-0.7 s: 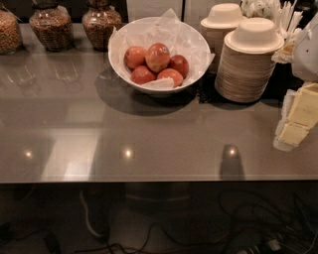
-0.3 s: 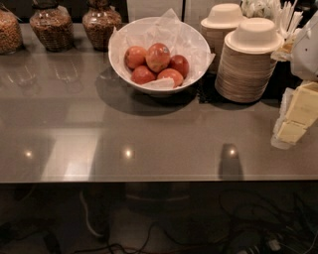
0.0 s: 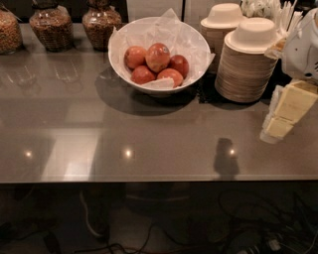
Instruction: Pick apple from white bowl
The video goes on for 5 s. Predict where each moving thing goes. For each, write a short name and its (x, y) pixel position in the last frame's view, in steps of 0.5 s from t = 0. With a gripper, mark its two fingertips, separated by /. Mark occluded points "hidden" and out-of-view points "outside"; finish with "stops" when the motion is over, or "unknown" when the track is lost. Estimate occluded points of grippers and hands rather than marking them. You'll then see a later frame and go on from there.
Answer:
robot gripper: (268, 139)/(266, 54) (235, 123)/(240, 46) (217, 112)/(226, 40) (207, 104)/(218, 33) (196, 96)/(210, 27) (186, 86)/(202, 21) (175, 77)/(194, 14) (164, 69)/(185, 12) (158, 69)/(176, 19) (154, 70)/(170, 27) (153, 71)/(168, 33)

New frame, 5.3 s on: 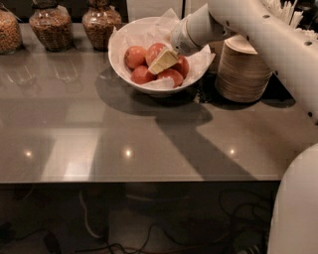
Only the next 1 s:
robot gripper: (152, 71)/(166, 38) (152, 71)/(165, 42) (152, 70)/(163, 45)

